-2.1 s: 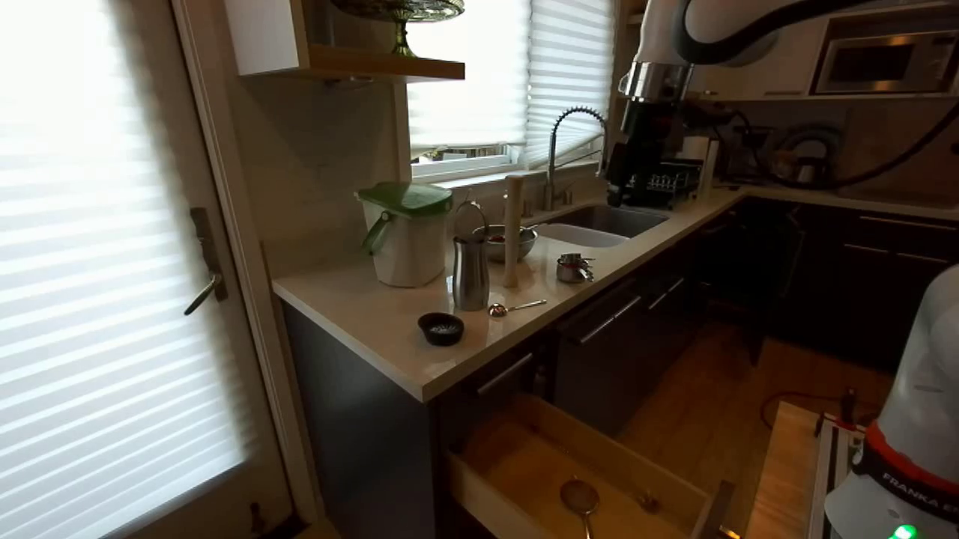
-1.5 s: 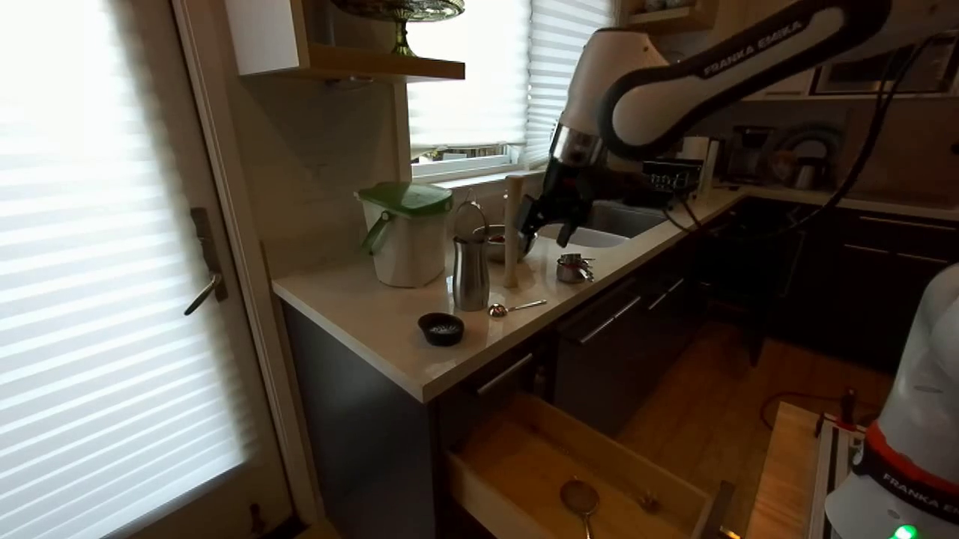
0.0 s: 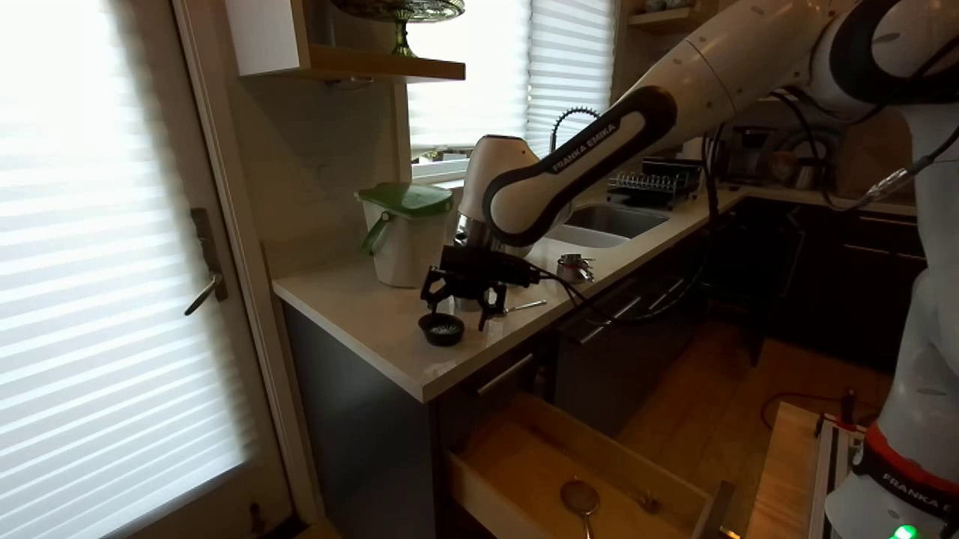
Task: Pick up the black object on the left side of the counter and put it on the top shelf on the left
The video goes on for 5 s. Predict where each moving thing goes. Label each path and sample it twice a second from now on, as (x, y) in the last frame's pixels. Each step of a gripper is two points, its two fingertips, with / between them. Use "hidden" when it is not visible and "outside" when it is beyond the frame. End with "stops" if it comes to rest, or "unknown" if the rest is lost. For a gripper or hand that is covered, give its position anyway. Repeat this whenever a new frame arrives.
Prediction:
small black bowl: (441, 328) (436, 328) (431, 328) (426, 325) (407, 264) (404, 191) (414, 119) (424, 46) (423, 13) (407, 2) (387, 3)
gripper: (479, 327)/(435, 319) (475, 324)/(432, 316) (462, 335)/(442, 330) (450, 329)/(446, 328) (429, 278)/(424, 276) (429, 182)/(425, 179) (427, 146)/(424, 142) (444, 53)/(442, 48) (433, 30)/(431, 25) (418, 0)/outside (413, 10)/(410, 5)

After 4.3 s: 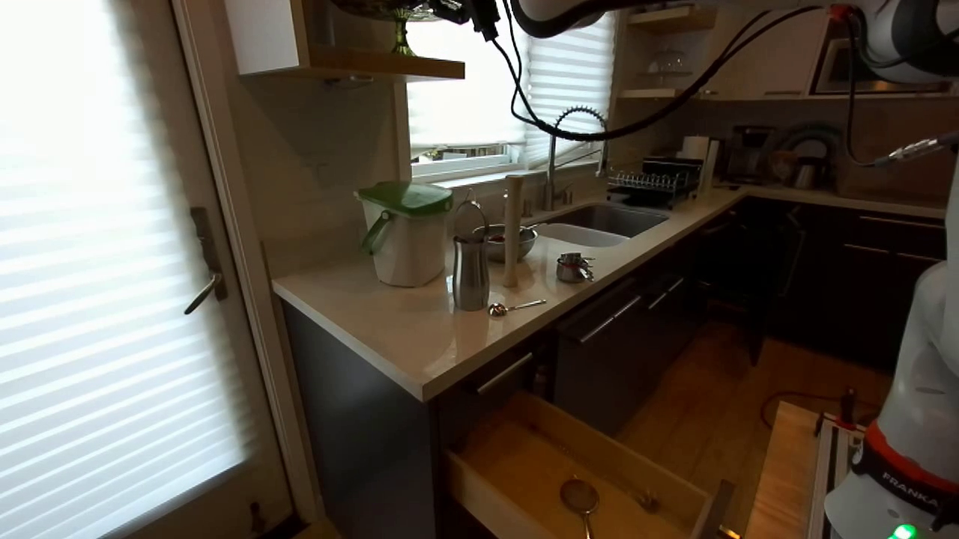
small black bowl: (417, 2) (395, 2) (382, 6) (373, 15) (378, 34) (378, 41) stops
gripper: (414, 6)/outside (416, 2)/outside (404, 25)/(402, 20) (390, 28)/(388, 23) (386, 35)/(384, 30) (382, 34)/(379, 29) (385, 42)/(376, 23) (394, 49)/(371, 4) (414, 30)/outside (462, 45)/(421, 15) (486, 113)/(441, 93)

